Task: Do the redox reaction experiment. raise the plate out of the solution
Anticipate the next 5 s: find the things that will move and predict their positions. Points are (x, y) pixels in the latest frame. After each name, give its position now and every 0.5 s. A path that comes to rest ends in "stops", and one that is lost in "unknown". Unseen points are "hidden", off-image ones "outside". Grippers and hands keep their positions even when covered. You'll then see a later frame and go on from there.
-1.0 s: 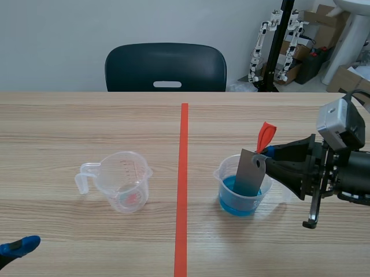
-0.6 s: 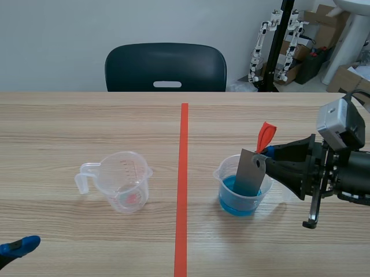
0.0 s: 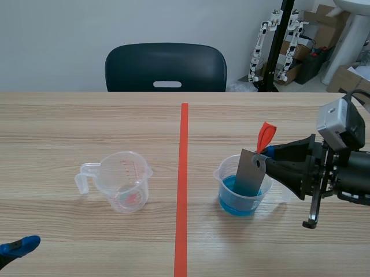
metal plate with red loop: (250, 172) (250, 172) (250, 172) (253, 165) (251, 139) (254, 125) (263, 106) (272, 87) (282, 69) (288, 58) (288, 58)
robot's left gripper: outside outside outside outside outside outside (50, 84) (128, 81) (175, 89) (200, 97) (199, 103)
robot's right gripper: (262, 157) (262, 157) (262, 157) (265, 149) (267, 118) (266, 99) (298, 39) (307, 23) (309, 27) (317, 8) (317, 8)

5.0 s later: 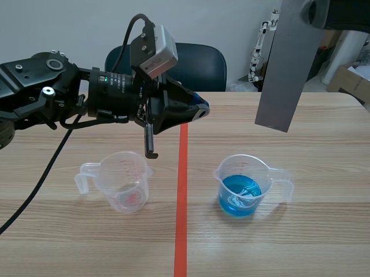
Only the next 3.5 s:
robot's left gripper: (199, 103) (211, 123) (211, 118) stops

